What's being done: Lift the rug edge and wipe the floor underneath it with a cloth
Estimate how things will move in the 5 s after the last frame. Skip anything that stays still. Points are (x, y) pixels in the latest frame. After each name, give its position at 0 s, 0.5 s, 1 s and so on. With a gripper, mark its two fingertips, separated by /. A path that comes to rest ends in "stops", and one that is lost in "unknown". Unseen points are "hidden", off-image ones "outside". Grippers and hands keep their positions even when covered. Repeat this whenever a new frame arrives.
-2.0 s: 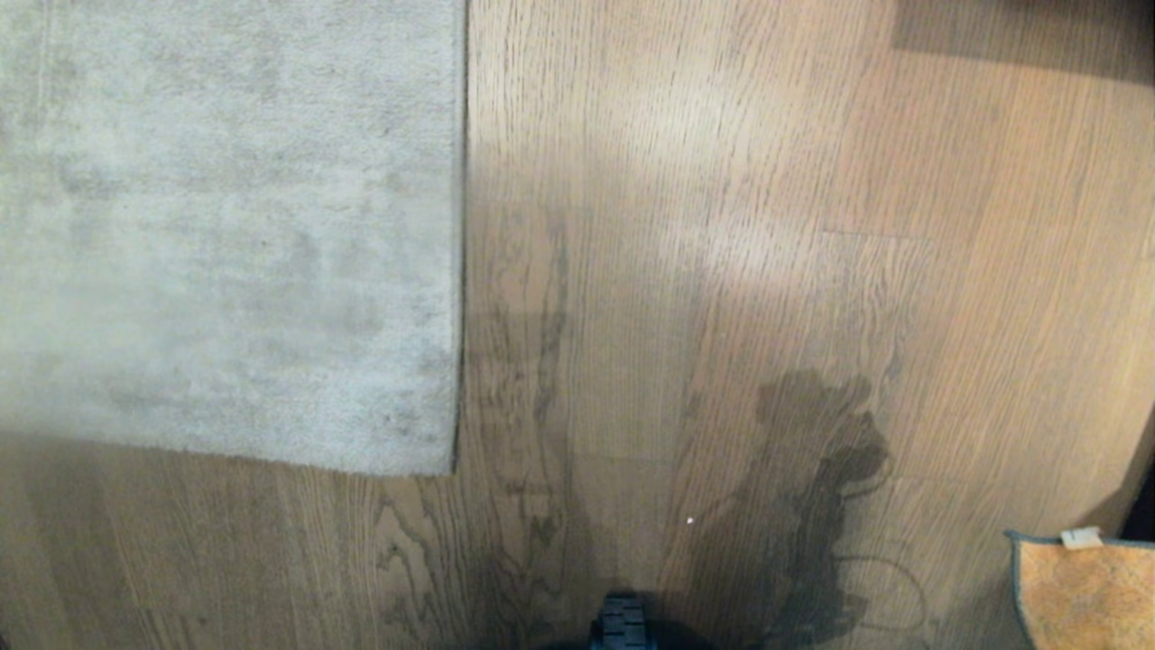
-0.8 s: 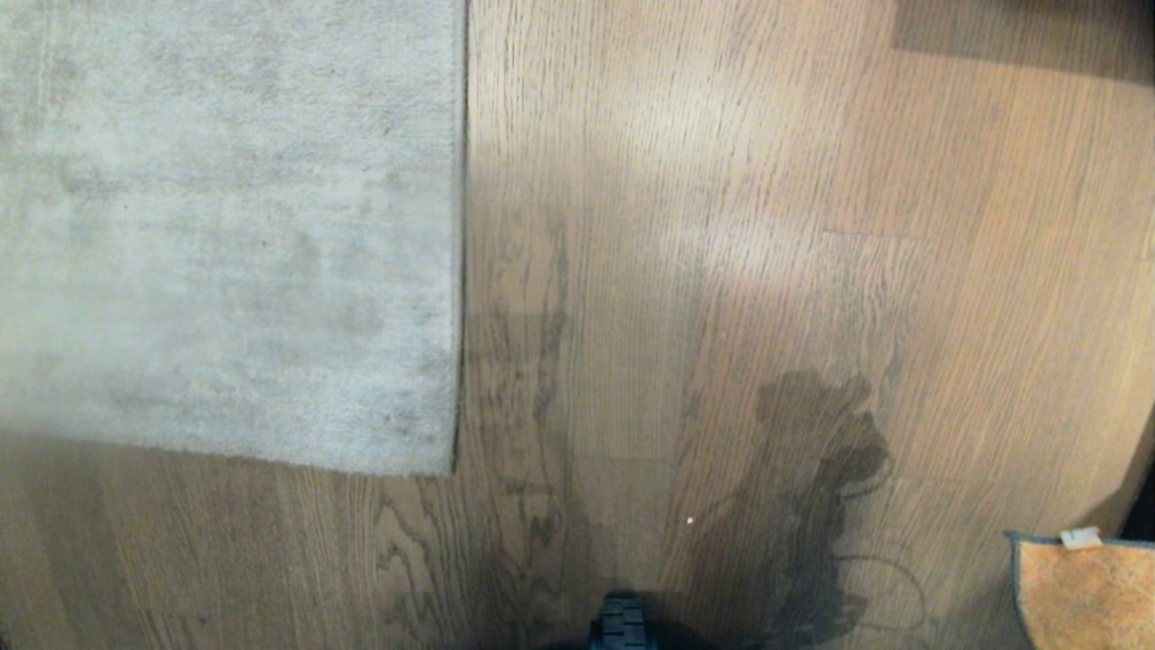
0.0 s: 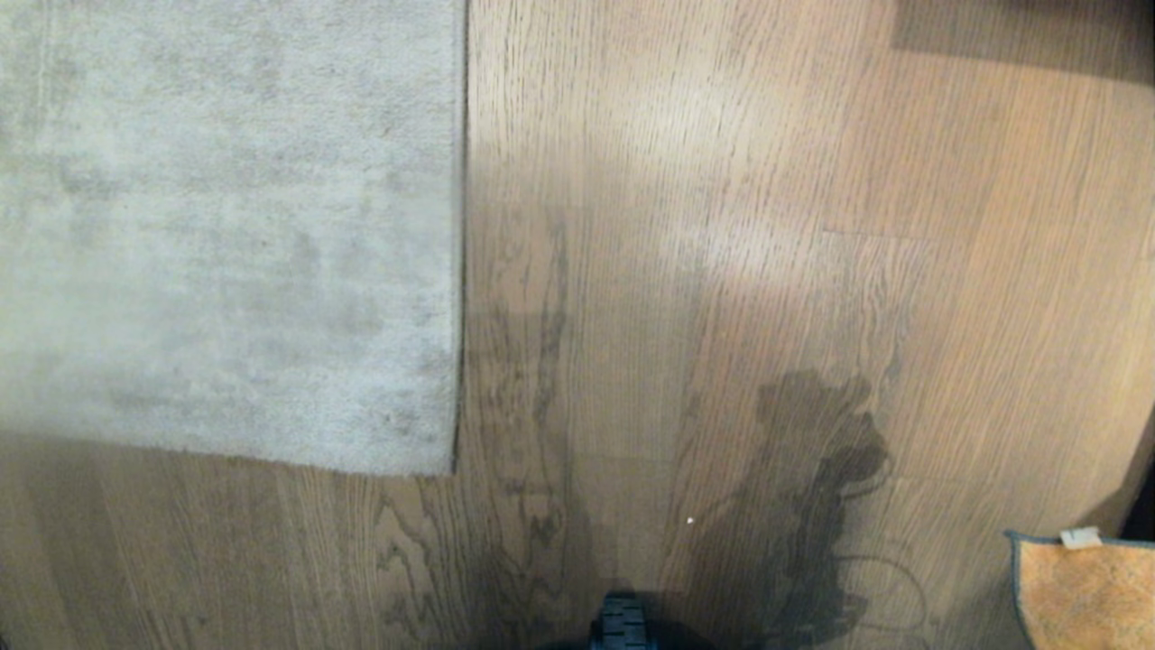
robot's left gripper: outside outside outside (261, 555)/(263, 556) (356, 459)/(390, 472) (383, 422)/(450, 448) (371, 410)/(449, 449) (374, 387)/(450, 431) (377, 371)/(450, 419) (378, 368)/(448, 416) (389, 354)/(458, 399)

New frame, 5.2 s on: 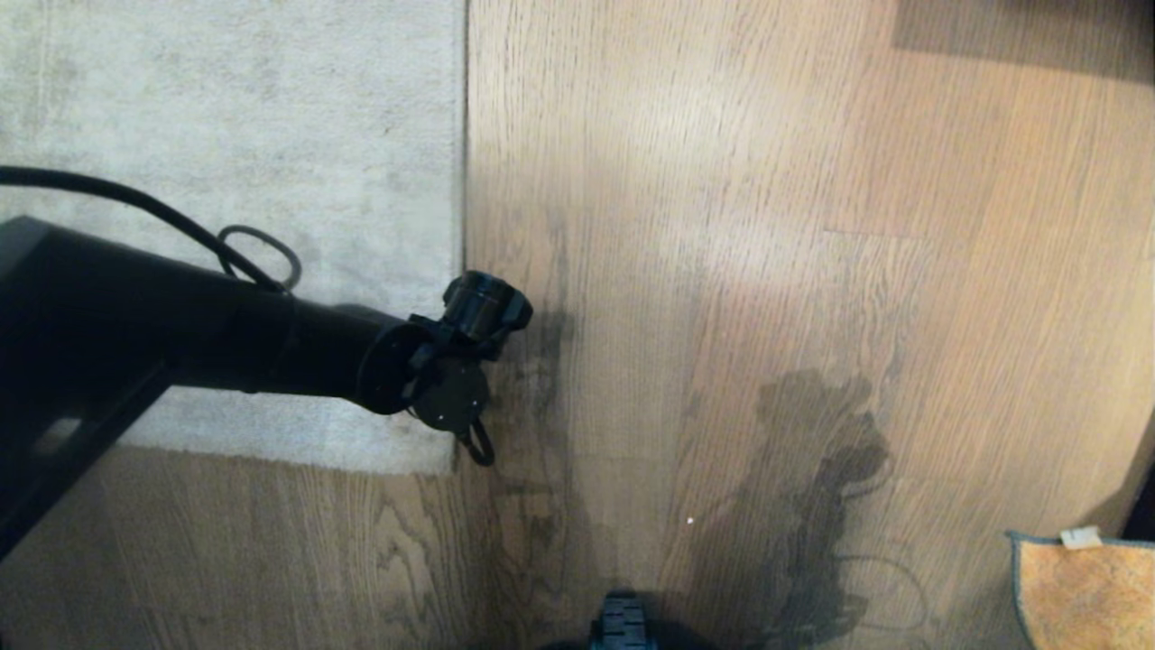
robot's left gripper: (393, 353)/(462, 398) (392, 354)/(462, 400) (404, 350)/(474, 394) (405, 351)/(473, 395) (383, 350)/(452, 394) (361, 345)/(432, 390) (334, 327)/(412, 371) (323, 300)/(408, 342) (319, 266)/(408, 308) (320, 247)/(412, 288) (332, 297)/(417, 344)

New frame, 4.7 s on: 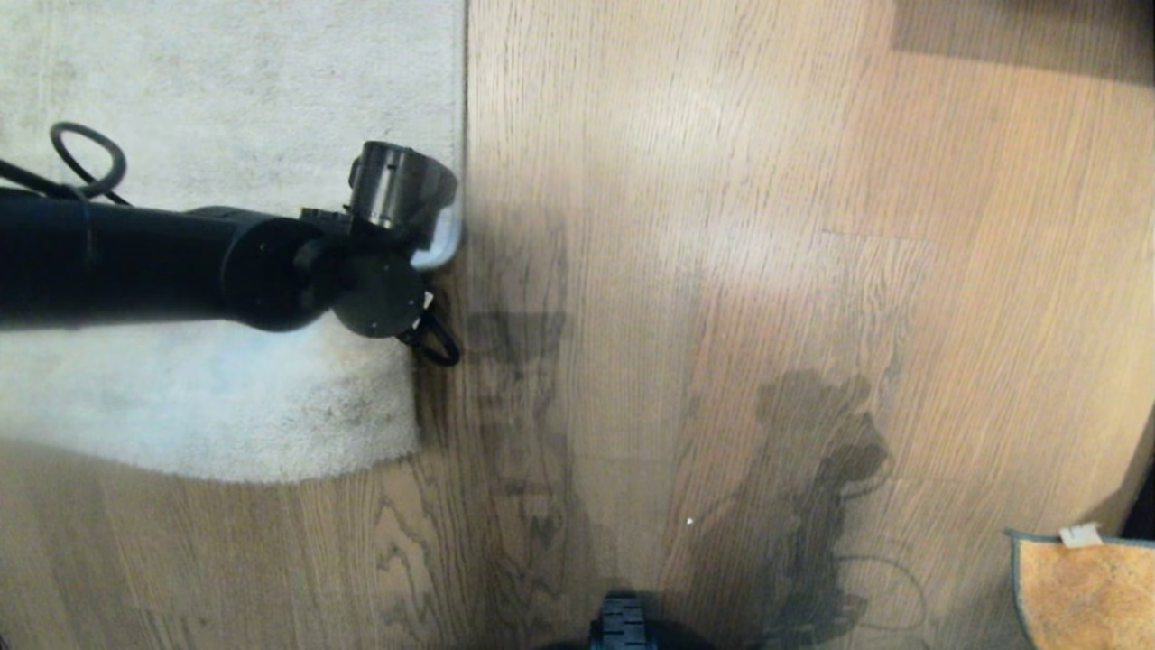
robot's left gripper: (325, 258)/(415, 301) (330, 312)/(413, 362) (326, 338)/(407, 388) (341, 351)/(418, 403) (340, 372)/(415, 425) (332, 388)/(406, 443) (349, 402)/(390, 431) (360, 411)/(366, 416) (335, 386)/(341, 392) (297, 360)/(304, 365) (254, 321)/(261, 327)

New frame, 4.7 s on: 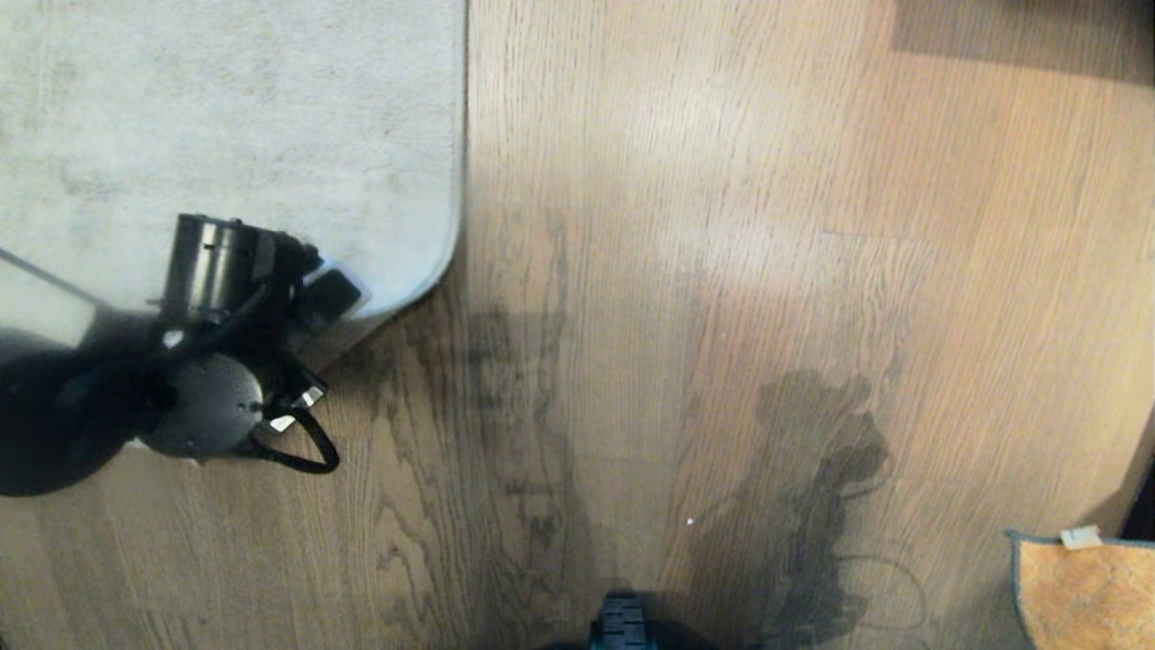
light gray rug: (215, 215) (212, 212) (210, 208) (209, 208) (209, 208) (216, 208) (235, 208) stops
robot's left gripper: (278, 344)/(286, 350) (240, 300)/(248, 306) (238, 292)/(247, 298) (236, 299)/(245, 305) (236, 301)/(245, 306) (237, 302)/(246, 308) (239, 304)/(247, 310) (237, 305)/(245, 310) (234, 305)/(243, 310) (227, 303)/(236, 309) (223, 301)/(232, 307)

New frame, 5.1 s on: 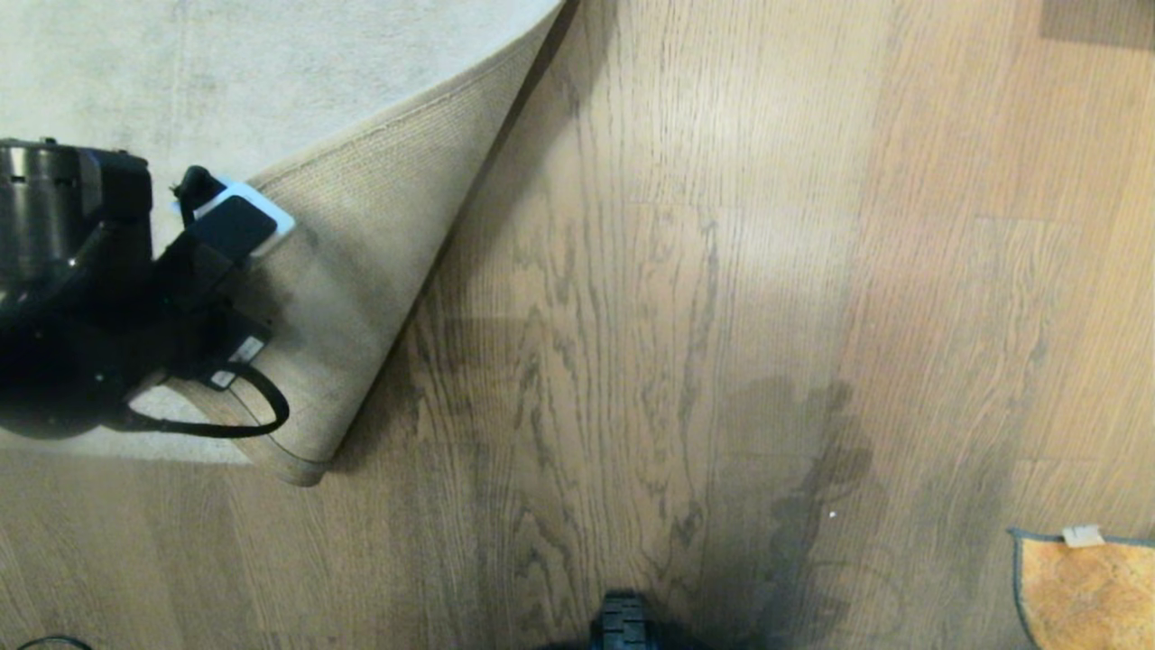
orange cloth: (1090, 598) (1088, 580) (1086, 562) (945, 469) (804, 376) (670, 346) (569, 351) (526, 339) (522, 319) (537, 298) (554, 276)
robot's left gripper: (223, 301)/(232, 307) (219, 302)/(228, 308) (222, 309)/(231, 314) (231, 313)/(240, 318) (240, 316)/(249, 322) (248, 320)/(256, 326) (246, 322)/(255, 327) (243, 323)/(251, 329) (248, 324)/(257, 330) (258, 324)/(267, 330) (259, 330)/(267, 336)
robot's right gripper: outside outside outside (1088, 475)/(1091, 472) (861, 359)/(863, 356) (677, 342)/(679, 340) (579, 355)/(582, 354) (529, 345)/(533, 343) (536, 321)/(540, 321) (584, 279)/(587, 279) (604, 234)/(608, 234)

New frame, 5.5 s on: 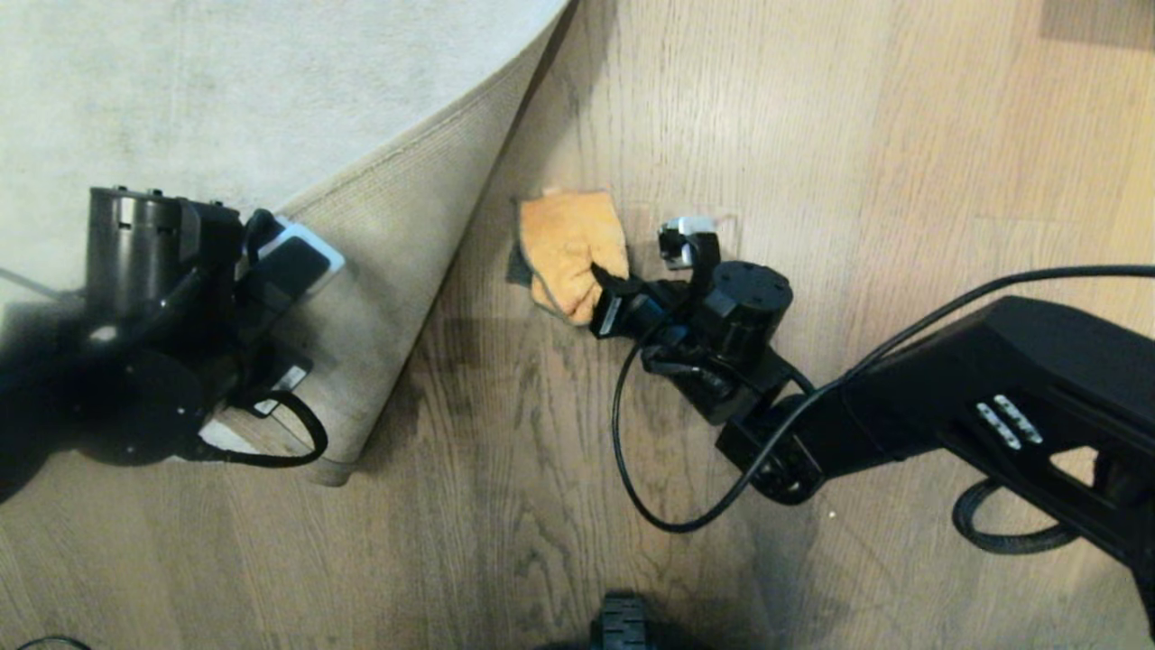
orange cloth: (570, 255) (530, 339) (497, 405) (519, 355) (561, 294) (592, 252) (549, 326) (501, 409) (509, 400) (543, 321) (580, 246)
robot's left gripper: (259, 331)/(267, 336) (260, 335)/(268, 341) (260, 339)/(269, 344) (265, 341)/(274, 346) (269, 341)/(277, 346) (269, 341)/(277, 346) (269, 341)/(277, 346) (269, 341)/(278, 347) (270, 348)/(278, 353) stops
robot's right gripper: (601, 260)/(604, 260) (540, 372)/(543, 371) (504, 423)/(508, 421) (541, 365)/(544, 364) (587, 298)/(591, 298) (607, 257)/(610, 257) (571, 369)/(575, 367) (513, 469)/(516, 467) (512, 427)/(515, 426) (557, 330)/(561, 330) (597, 250)/(600, 250)

